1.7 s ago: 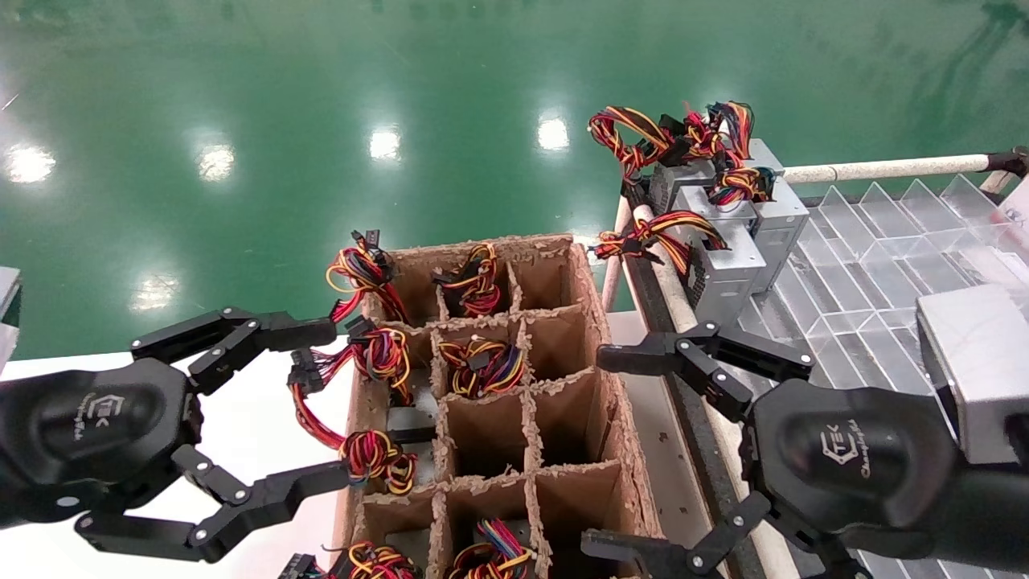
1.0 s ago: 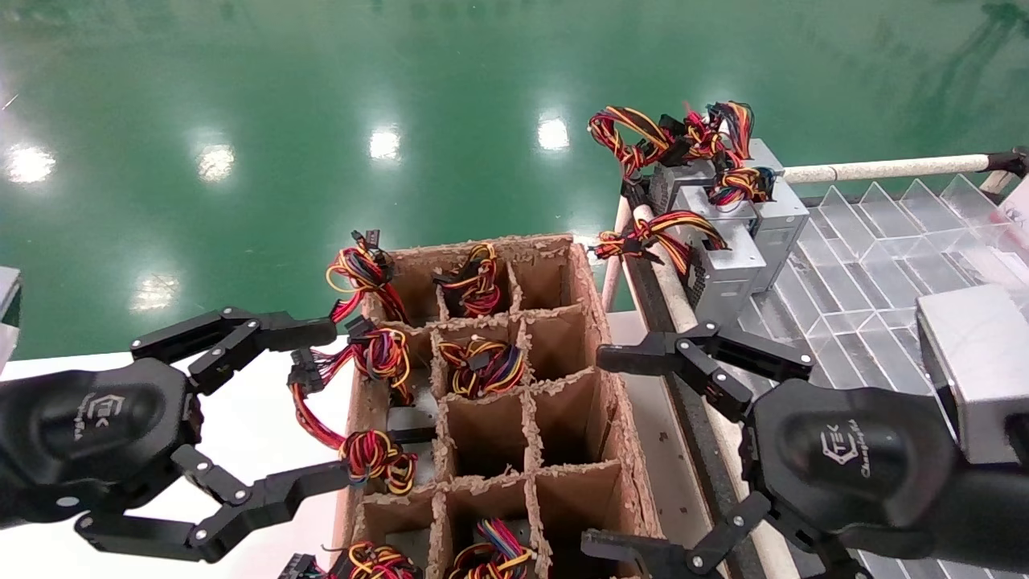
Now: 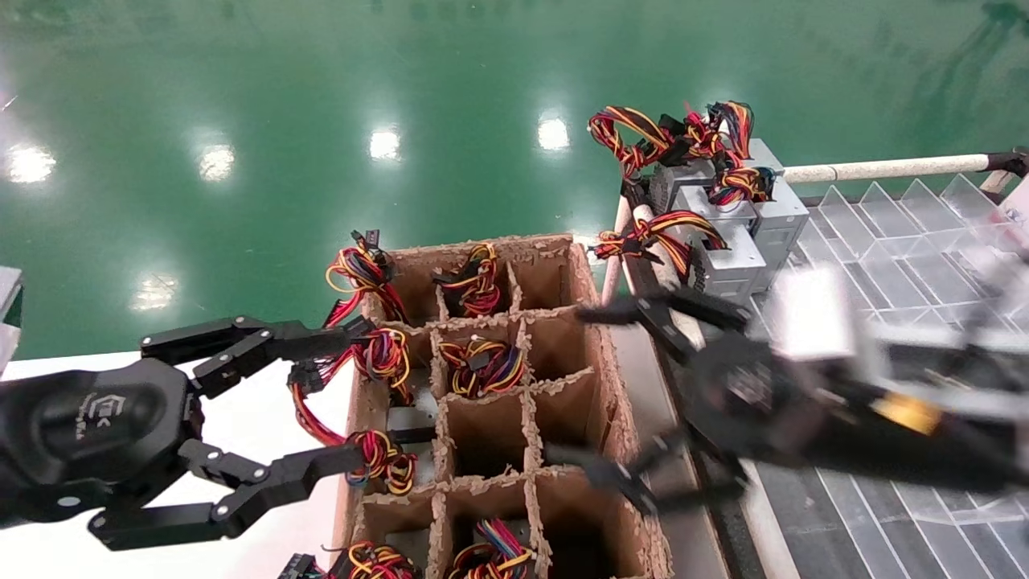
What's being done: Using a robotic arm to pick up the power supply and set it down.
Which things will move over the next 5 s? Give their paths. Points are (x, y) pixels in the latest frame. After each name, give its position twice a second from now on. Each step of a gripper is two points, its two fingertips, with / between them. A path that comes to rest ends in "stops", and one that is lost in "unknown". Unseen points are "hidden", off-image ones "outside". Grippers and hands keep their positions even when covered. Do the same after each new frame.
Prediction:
grey power supply with coloured cables: (484, 373) (484, 373) (484, 373) (484, 373) (485, 373) (493, 359) (583, 301) (725, 222) (817, 257) (804, 312) (792, 304)
robot's left gripper: (350, 453)/(341, 333) (363, 420)/(357, 354) (367, 395)/(365, 375) stops
robot's right gripper: (565, 438)/(585, 334) (514, 383)/(527, 302) (512, 374)/(523, 303) (508, 377)/(515, 326) (509, 369)/(512, 348) (507, 309)/(509, 302) (585, 131)/(587, 122) (828, 0)/outside (936, 96)/(941, 87) (912, 160)/(916, 152) (878, 176)/(881, 169)

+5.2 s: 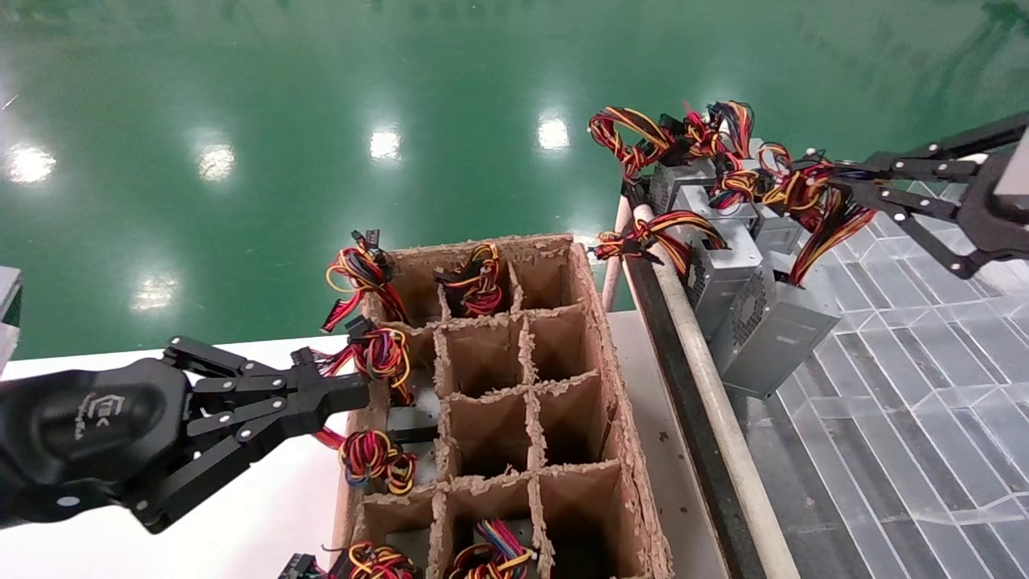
grey power supply with coloured cables: (781, 310) (748, 306) (743, 318) (741, 322) (738, 326) stops
robot's left gripper: (367, 388)/(366, 381) (367, 388)/(366, 381) (367, 388)/(366, 381) (367, 388)/(366, 381) (367, 388)/(366, 381) (367, 388)/(366, 381) (367, 390)/(366, 379) (365, 411)/(361, 361) (355, 444)/(346, 338) (343, 464)/(334, 326) (342, 467)/(333, 325)
robot's right gripper: (852, 177)/(855, 171) (789, 204)/(791, 198) (768, 230)/(770, 224) (764, 250)/(771, 234) (740, 264)/(758, 214) (699, 328)/(725, 238) (665, 391)/(687, 283) (636, 451)/(652, 330) (617, 517)/(625, 376) (613, 535)/(619, 388) (614, 531)/(620, 386)

